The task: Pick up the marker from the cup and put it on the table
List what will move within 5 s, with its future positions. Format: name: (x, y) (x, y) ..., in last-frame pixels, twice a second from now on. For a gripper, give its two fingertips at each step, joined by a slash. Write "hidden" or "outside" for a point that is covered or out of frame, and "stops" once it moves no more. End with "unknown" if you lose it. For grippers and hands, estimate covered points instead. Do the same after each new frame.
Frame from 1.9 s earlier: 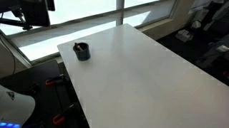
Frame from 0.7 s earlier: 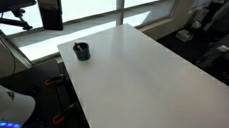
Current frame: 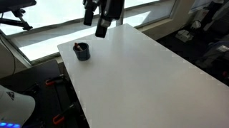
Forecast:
gripper: (100, 37)/(88, 25) (105, 39)/(91, 31) (105, 37)/(91, 31) (107, 40)/(92, 33) (111, 37)/(95, 31) (103, 31)/(87, 27) (99, 35)/(83, 32) (100, 35)/(84, 32) (101, 38)/(86, 35) (96, 35)/(82, 34) (92, 36)/(78, 35)

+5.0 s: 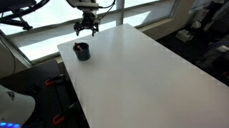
gripper: (92, 36)/(78, 35) (90, 38)/(76, 38) (89, 38)/(75, 38) (91, 41)/(76, 41) (90, 43)/(76, 42) (90, 43)/(76, 43) (90, 43)/(76, 43) (89, 42)/(75, 42) (86, 41)/(73, 41) (85, 42)/(71, 43) (83, 44)/(74, 44)

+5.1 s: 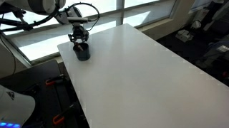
red-capped marker: (81, 48) (81, 48) (81, 48) (81, 48) (82, 49) (80, 49) (81, 48) (83, 47) (85, 49) (85, 45) (86, 38)
gripper: (83, 44)/(75, 44) (84, 44)/(74, 44) (86, 44)/(72, 44) (84, 45)/(72, 45) (81, 46)/(77, 46) (80, 46)/(78, 46) (81, 46)/(79, 46) (83, 46)/(81, 46) (85, 48)/(83, 48) (85, 43)/(83, 43) (82, 35)/(80, 35)

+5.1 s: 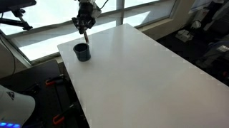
red-capped marker: (86, 37) (88, 40) (93, 48) (92, 50) (91, 53) (90, 56) (91, 56) (91, 56) (92, 56) (94, 57) (96, 59)
gripper: (82, 34)/(80, 34) (84, 37)/(82, 37) (88, 45)/(86, 45) (88, 54)/(87, 54) (88, 58)/(86, 58) (86, 58)/(84, 58) (88, 58)/(84, 56) (90, 59)/(82, 55) (91, 59)/(82, 55) (94, 57)/(81, 52) (95, 52)/(82, 47)

